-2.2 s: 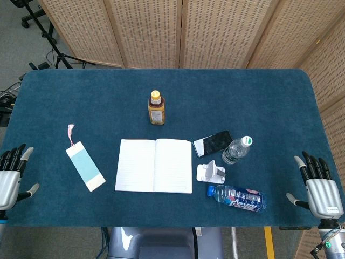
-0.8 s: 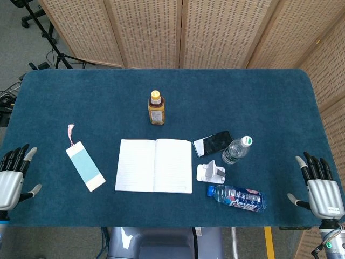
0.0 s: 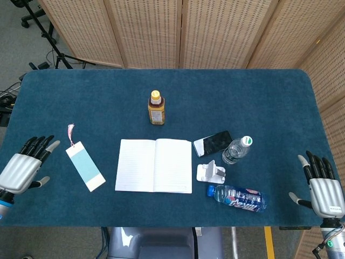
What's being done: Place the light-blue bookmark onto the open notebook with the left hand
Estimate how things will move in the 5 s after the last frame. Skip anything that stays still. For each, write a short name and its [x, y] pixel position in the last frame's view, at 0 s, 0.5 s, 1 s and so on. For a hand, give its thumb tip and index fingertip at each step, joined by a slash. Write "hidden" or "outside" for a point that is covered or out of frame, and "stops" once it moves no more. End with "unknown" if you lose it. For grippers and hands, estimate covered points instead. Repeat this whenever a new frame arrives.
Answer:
left robot hand: [49, 178]/[59, 141] [53, 178]/[71, 151] [61, 177]/[81, 159] [71, 175]/[90, 161] [78, 173]/[96, 163] [81, 172]/[98, 163] [85, 171]/[99, 164] [88, 170]/[98, 165] [89, 169]/[96, 167] [89, 167]/[96, 164] [89, 163]/[97, 159]

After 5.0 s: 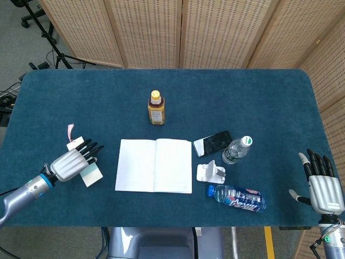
light-blue bookmark with pink tassel: [84, 161] [95, 153] [114, 149] [130, 155] [137, 162] [139, 163] [142, 163] stops
left robot hand: [89, 163]/[96, 160] [100, 158]/[107, 155] [118, 157]/[125, 153] [133, 164]/[140, 162] [140, 172]/[147, 172] [141, 174]/[148, 174] [145, 174]/[152, 174] [145, 174]/[152, 174] [143, 174]/[154, 172] [135, 174]/[159, 166] [118, 171]/[150, 156]
right robot hand: [289, 190]/[300, 153] [291, 190]/[300, 153] [293, 189]/[303, 152] [295, 189]/[308, 151] [297, 188]/[310, 151] [297, 188]/[310, 151] [298, 188]/[311, 151] [297, 188]/[311, 151] [296, 187]/[309, 151] stops

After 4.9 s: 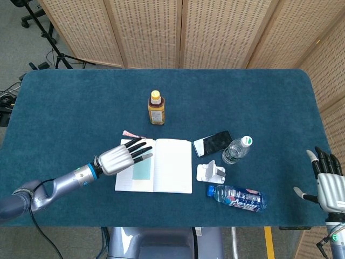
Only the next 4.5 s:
left robot hand: [120, 169]/[152, 155] [114, 178]/[144, 160] [114, 180]/[144, 163] [114, 183]/[143, 166] [115, 184]/[144, 167] [114, 182]/[144, 164] [110, 177]/[138, 155] [102, 171]/[128, 144] [79, 178]/[92, 149] [59, 179]/[63, 149]
right robot hand: [294, 188]/[307, 151] [294, 188]/[306, 151] [294, 188]/[307, 151] [294, 188]/[307, 151] [294, 188]/[308, 151] [295, 188]/[308, 151] [294, 188]/[307, 151] [292, 188]/[305, 151] [288, 190]/[299, 152] [284, 191]/[293, 154]

